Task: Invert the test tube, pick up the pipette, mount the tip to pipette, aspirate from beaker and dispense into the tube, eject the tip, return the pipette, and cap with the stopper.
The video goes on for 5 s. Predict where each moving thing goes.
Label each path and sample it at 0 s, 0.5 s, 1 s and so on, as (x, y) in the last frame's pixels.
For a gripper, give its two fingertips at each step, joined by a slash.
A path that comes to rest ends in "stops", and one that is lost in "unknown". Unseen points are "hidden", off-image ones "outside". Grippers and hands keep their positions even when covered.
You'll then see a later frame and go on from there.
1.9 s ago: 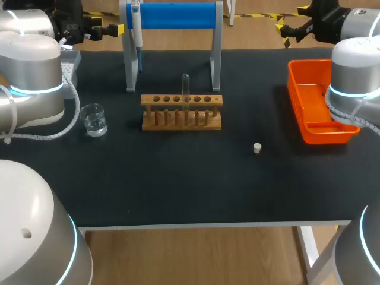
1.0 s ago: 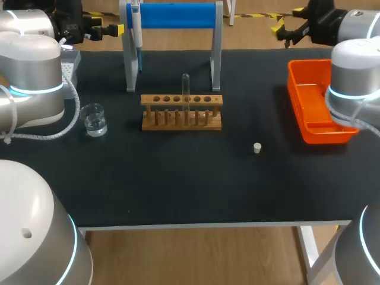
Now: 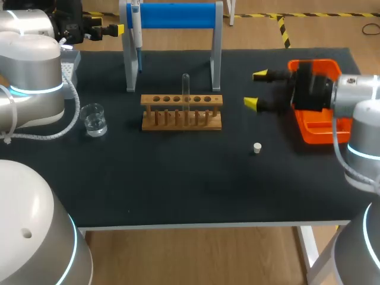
robot's left gripper: (103, 21)/(122, 27) (103, 21)/(122, 27) (108, 24)/(127, 32) (121, 61)/(139, 78) (129, 87)/(146, 108) stops
robot's right gripper: (243, 99)/(250, 78) (240, 114)/(245, 90) (240, 114)/(245, 89) (240, 113)/(245, 89) (240, 113)/(245, 89) (240, 113)/(245, 89) (235, 110)/(237, 85) (218, 99)/(216, 77) (202, 96)/(199, 77) (192, 95)/(188, 78) (186, 93)/(182, 80)

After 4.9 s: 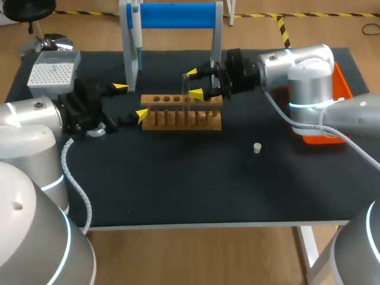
clear glass test tube: (186, 99) (186, 99) (186, 99) (186, 98) (186, 98) (186, 97) (186, 92) (186, 87) (188, 81) (193, 79) (200, 79)
robot's right gripper: (187, 93)/(183, 79) (183, 92)/(180, 82) (181, 93)/(179, 83) (179, 92)/(178, 83) (178, 93)/(177, 84) (178, 89)/(178, 84) (179, 83)/(178, 78) (177, 76)/(176, 71) (177, 66)/(177, 62) (187, 64)/(187, 60) (190, 64)/(190, 60)

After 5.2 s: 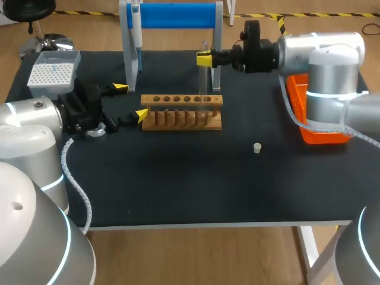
clear glass test tube: (203, 79) (205, 85) (206, 91) (208, 96) stops
robot's left gripper: (129, 89)/(146, 109) (129, 89)/(146, 109) (129, 89)/(146, 109) (129, 89)/(146, 109) (129, 89)/(146, 109) (129, 89)/(146, 109) (137, 83)/(152, 110) (139, 84)/(153, 114) (164, 86)/(174, 119) (185, 88)/(185, 115) (198, 85)/(197, 109)
robot's right gripper: (194, 60)/(194, 58) (199, 64)/(199, 65) (195, 73)/(196, 78) stops

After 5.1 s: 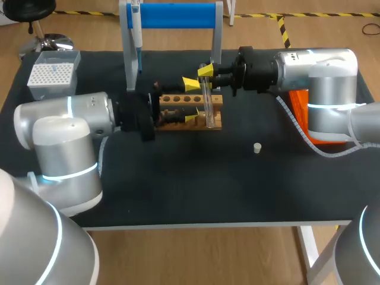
robot's left gripper: (200, 87)/(199, 111) (207, 94)/(204, 117) (216, 100)/(212, 121) (223, 103)/(219, 120) (223, 104)/(220, 116) (220, 108)/(219, 113) stops
robot's right gripper: (196, 74)/(196, 79) (196, 74)/(196, 79) (196, 74)/(196, 79) (196, 74)/(196, 79) (196, 74)/(196, 79) (196, 73)/(196, 79) (196, 68)/(195, 84) (196, 64)/(195, 88) (213, 60)/(210, 81) (235, 65)/(232, 78) (239, 87)/(242, 85)

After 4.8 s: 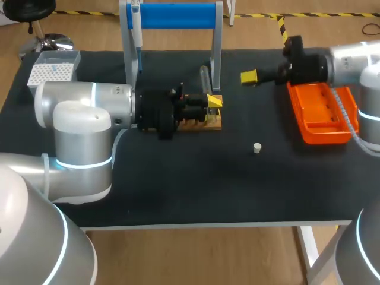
clear glass test tube: (208, 95) (208, 95) (208, 95) (208, 95) (208, 95) (208, 95) (208, 95) (208, 95) (205, 93) (201, 91) (198, 89)
robot's left gripper: (222, 107)/(220, 113) (222, 107)/(220, 113) (222, 107)/(220, 113) (222, 107)/(220, 113) (222, 107)/(220, 113) (222, 107)/(220, 113) (222, 107)/(220, 113) (222, 107)/(220, 113) (221, 106)/(219, 112) (213, 92)/(212, 99) (208, 85)/(208, 93)
robot's right gripper: (239, 78)/(239, 81) (238, 100)/(245, 89) (234, 111)/(243, 95) (225, 122)/(234, 104) (218, 122)/(226, 104) (213, 123)/(221, 104) stops

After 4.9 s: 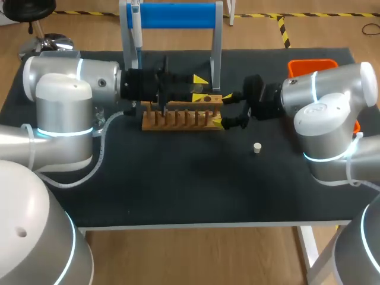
clear glass test tube: (198, 90) (199, 87) (199, 84) (191, 81) (195, 76) (194, 76) (191, 74) (188, 72) (188, 74) (188, 76) (189, 79)
robot's left gripper: (208, 85)/(208, 93) (209, 81)/(208, 89) (209, 81)/(209, 89) (202, 67)/(202, 74) (204, 60)/(206, 66) (203, 54)/(205, 59) (200, 53)/(201, 57) (196, 50)/(198, 54) (195, 55)/(197, 60) (197, 56)/(199, 61) (198, 61)/(200, 65)

